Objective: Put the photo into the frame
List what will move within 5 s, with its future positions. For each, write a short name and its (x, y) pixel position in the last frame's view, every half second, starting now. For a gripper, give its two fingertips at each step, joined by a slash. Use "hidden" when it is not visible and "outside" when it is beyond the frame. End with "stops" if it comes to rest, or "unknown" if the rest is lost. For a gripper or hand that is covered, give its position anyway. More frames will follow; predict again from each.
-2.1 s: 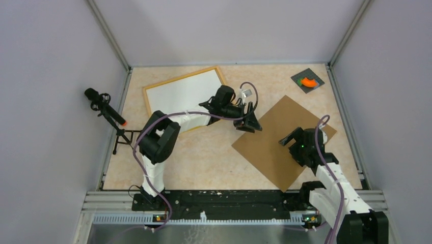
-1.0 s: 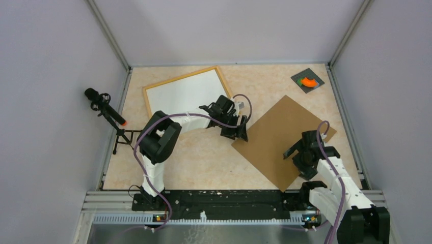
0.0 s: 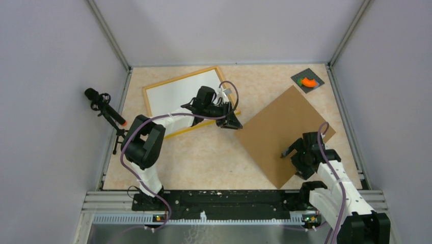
brown backing board: (286, 135) (283, 134) (280, 133) (263, 102) (275, 102) (291, 110) (287, 123) (275, 109) (262, 90) (225, 90) (208, 83)
robot's left gripper: (241, 128)/(243, 127) (242, 128)/(244, 127) (246, 139)/(246, 139) (228, 120)/(228, 120) (243, 121)/(243, 121) (251, 134)/(251, 134) (256, 141)/(256, 141) (251, 125)/(264, 146) (199, 69)/(223, 83) (169, 75)/(196, 81) (155, 77)/(183, 80)
robot's right gripper: (282, 157)/(295, 173) (282, 157)/(295, 173) (276, 154)/(289, 169) (280, 126)/(295, 137) (295, 81)/(307, 99) (300, 102)/(308, 117) (302, 119)/(304, 123) (316, 126)/(316, 127) (292, 87)/(292, 88) (236, 95)/(236, 95) (223, 89)/(224, 89)

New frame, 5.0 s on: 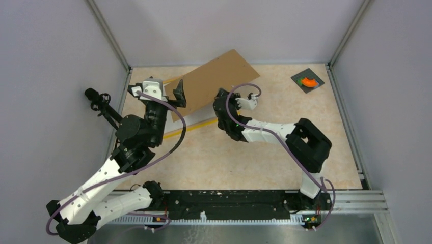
brown backing board: (207, 83) (196, 88) (190, 91) (188, 93) (188, 95) (189, 100) stops
robot's left gripper: (154, 77)/(181, 79) (143, 76)/(171, 77) (144, 77)/(172, 79) (144, 77)/(172, 79) (144, 77)/(172, 79) (143, 77)/(171, 79) (143, 77)/(171, 79) (149, 77)/(176, 80) stops
robot's right gripper: (221, 89)/(221, 89) (208, 95)/(208, 95) (199, 100)/(199, 100) (201, 100)/(201, 100) (199, 101)/(199, 101) (193, 99)/(198, 109) (189, 106)/(201, 117) (192, 116)/(207, 121) (198, 122)/(205, 127) (200, 121)/(205, 125) (200, 118)/(207, 121)

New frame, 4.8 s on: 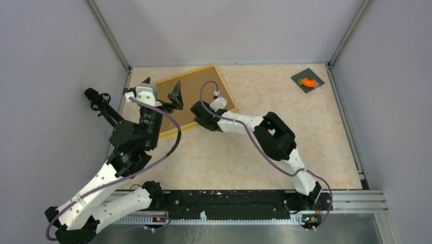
brown backing board: (188, 100) (188, 99) (187, 99) (187, 98) (184, 100) (182, 100) (182, 100) (182, 103) (197, 116) (217, 121) (222, 123)
wooden picture frame: (188, 100) (188, 99) (187, 99) (187, 98) (184, 100) (182, 100) (182, 100) (182, 103) (197, 116) (217, 121) (222, 123)
robot's left gripper: (152, 77)/(179, 81) (152, 77)/(179, 81) (151, 78)/(178, 81) (151, 78)/(178, 81) (153, 78)/(180, 82) (157, 78)/(184, 82) (158, 78)/(184, 83) (158, 78)/(184, 83) (158, 78)/(184, 83) (162, 78)/(188, 83) (187, 80)/(210, 86)
robot's right gripper: (199, 118)/(207, 122) (201, 118)/(208, 121) (205, 116)/(211, 119) (203, 116)/(211, 119) (222, 121)/(222, 121) (225, 117)/(239, 119) (201, 108)/(213, 117) (205, 115)/(209, 116) (238, 116)/(239, 116) (255, 119)/(266, 119) (251, 133)/(261, 132)

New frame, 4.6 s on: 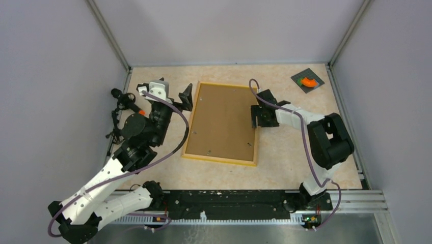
brown backing board: (222, 123) (222, 123) (222, 123) (222, 123) (222, 123) (222, 123) (222, 123) (222, 123) (229, 129) (232, 132) (232, 133)
wooden picture frame: (222, 123) (222, 123) (222, 123) (222, 123) (222, 123) (222, 123) (222, 123) (222, 123) (229, 129) (232, 132) (232, 133)
robot's left gripper: (165, 78)/(191, 83) (186, 82)/(208, 86) (178, 115)/(190, 113) (187, 124)/(193, 123) (189, 124)/(193, 123) (189, 124)/(193, 123) (189, 124)/(192, 123) (190, 124)/(192, 123) (195, 128)/(197, 129) (197, 135)/(199, 135) (197, 135)/(199, 135)
robot's right gripper: (255, 127)/(269, 126) (252, 132)/(259, 132) (255, 132)/(260, 132) (250, 140)/(261, 138) (250, 146)/(260, 144) (249, 147)/(260, 145) (254, 147)/(258, 146) (249, 146)/(264, 143) (254, 126)/(270, 126) (258, 118)/(271, 121) (259, 116)/(267, 118)

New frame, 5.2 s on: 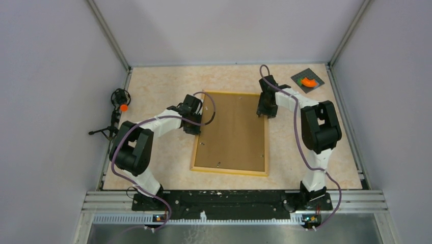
robot's left gripper: (197, 135)/(199, 135) (197, 135)/(199, 135) (197, 135)/(199, 135) (198, 135)/(200, 136) (198, 135)/(200, 136) (198, 136)/(200, 136) (198, 136)/(200, 136) (199, 137)/(200, 137) (207, 152)/(209, 151) (202, 158)/(217, 158) (184, 109)/(201, 107)
robot's right gripper: (260, 116)/(267, 118) (260, 117)/(268, 118) (259, 114)/(269, 117) (261, 114)/(268, 116) (263, 116)/(267, 117) (265, 117)/(268, 117) (261, 115)/(278, 113) (256, 135)/(273, 136) (248, 118)/(265, 119) (247, 104)/(265, 104) (264, 146)/(283, 150)

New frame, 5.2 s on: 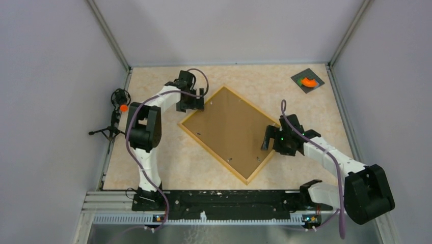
brown backing board: (235, 133) (228, 137) stops
wooden picture frame: (235, 133) (228, 137) stops
robot's left gripper: (187, 111)/(203, 110) (182, 130)/(195, 129) (179, 137)/(194, 137) stops
robot's right gripper: (262, 148)/(280, 152) (258, 143)/(276, 146) (257, 146)/(273, 146) (256, 150)/(271, 150) (262, 156)/(274, 156) (270, 157)/(272, 157) (264, 156)/(273, 157) (266, 155)/(273, 156) (266, 155)/(275, 156) (264, 152)/(274, 153) (269, 152)/(274, 153)

